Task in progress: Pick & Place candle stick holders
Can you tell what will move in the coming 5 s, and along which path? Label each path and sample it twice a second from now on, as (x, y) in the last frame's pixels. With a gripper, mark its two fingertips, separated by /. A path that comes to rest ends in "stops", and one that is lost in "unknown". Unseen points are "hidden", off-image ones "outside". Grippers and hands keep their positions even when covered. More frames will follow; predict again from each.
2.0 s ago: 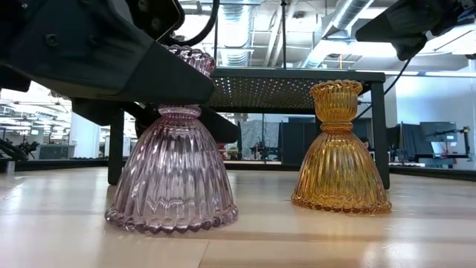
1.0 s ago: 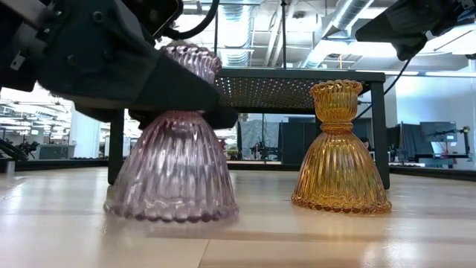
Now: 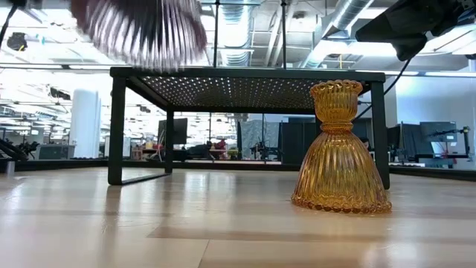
pink glass candlestick holder: (141, 0) (174, 0) (191, 33) (187, 55) (184, 57) stops
robot's left gripper: outside outside (212, 16)/(212, 3) (201, 48)/(203, 39) (196, 60)/(200, 52) (197, 59)/(203, 44) (190, 21)/outside outside outside outside outside
robot's right gripper: (357, 36)/(357, 36) (358, 36)/(358, 36) (358, 37)/(358, 37) (359, 36)/(359, 36) (359, 36)/(359, 36) (359, 36)/(359, 36) (359, 36)/(359, 36) (361, 36)/(361, 36) (362, 35)/(362, 35) (391, 48)/(391, 48) (390, 69)/(390, 69)

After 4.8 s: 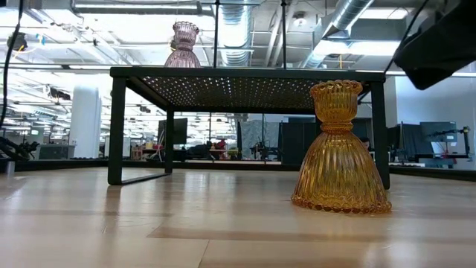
pink glass candlestick holder: (183, 57) (183, 57) (180, 57) (171, 58) stops
black perforated metal shelf: (248, 119) (248, 119) (244, 119) (232, 119) stops
robot's right gripper: (396, 60)/(396, 60) (394, 104)/(394, 104) (379, 127)/(362, 144) (378, 88)/(347, 137) (405, 46)/(371, 101) (350, 77)/(350, 78) (340, 87)/(340, 87) (333, 99)/(333, 99) (343, 111)/(343, 111) (406, 14)/(406, 14) outside

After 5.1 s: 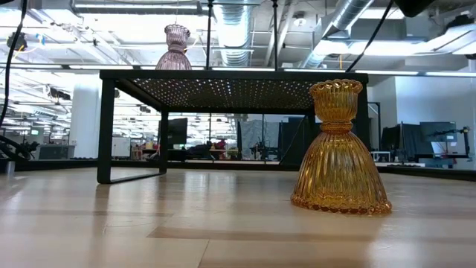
pink glass candlestick holder: (175, 59) (175, 59) (175, 59) (175, 59) (175, 59) (175, 59) (175, 59) (175, 59) (175, 59) (175, 59) (181, 66)
amber glass candlestick holder: (340, 150) (340, 150) (340, 150) (340, 150) (340, 150) (338, 149) (330, 145) (314, 129) (271, 65) (231, 19) (223, 22)
robot's right gripper: outside (325, 68)/(325, 68) (339, 36)/(339, 36) (352, 36)/(338, 47) (352, 46)/(336, 58) (346, 88)/(333, 94) (342, 100)/(335, 102) (336, 78)/(335, 78) outside outside outside

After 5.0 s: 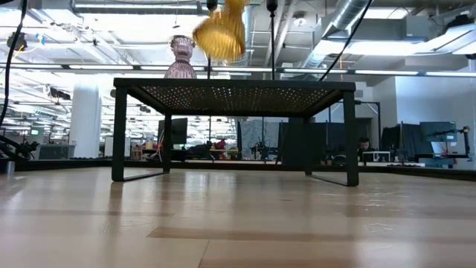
amber glass candlestick holder: (223, 22) (233, 30) (242, 59) (243, 67) stops
robot's right gripper: outside (246, 4)/(246, 4) (244, 40)/(244, 40) (243, 46)/(243, 46) (244, 40)/(243, 41) outside outside outside outside outside outside

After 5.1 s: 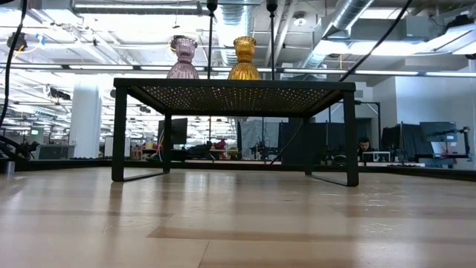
green glass candlestick holder: hidden hidden hidden hidden hidden (350, 150) (336, 150) (313, 149) (309, 149) stops
robot's right gripper: outside outside outside outside outside (409, 69)/(409, 69) (309, 102)/(309, 102) (350, 79)/(350, 79) (437, 150)/(437, 150) (409, 131)/(409, 131) (386, 135)/(373, 143)

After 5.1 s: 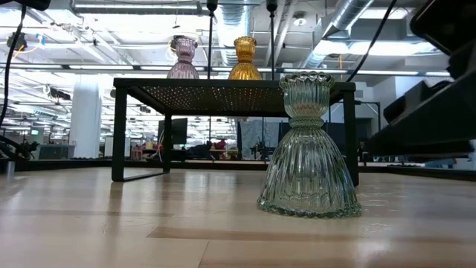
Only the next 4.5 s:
green glass candlestick holder: (309, 149) (309, 149) (292, 150) (292, 150) (292, 150) (286, 138) (277, 124) (278, 83) (292, 0) (300, 25)
robot's right gripper: (388, 133)/(367, 145) (339, 126)/(322, 146) (312, 105)/(298, 139) (278, 99)/(269, 132) (277, 110)/(271, 135) (274, 114)/(271, 128) (269, 109)/(267, 121) (251, 69)/(250, 85) outside (288, 12)/(292, 19)

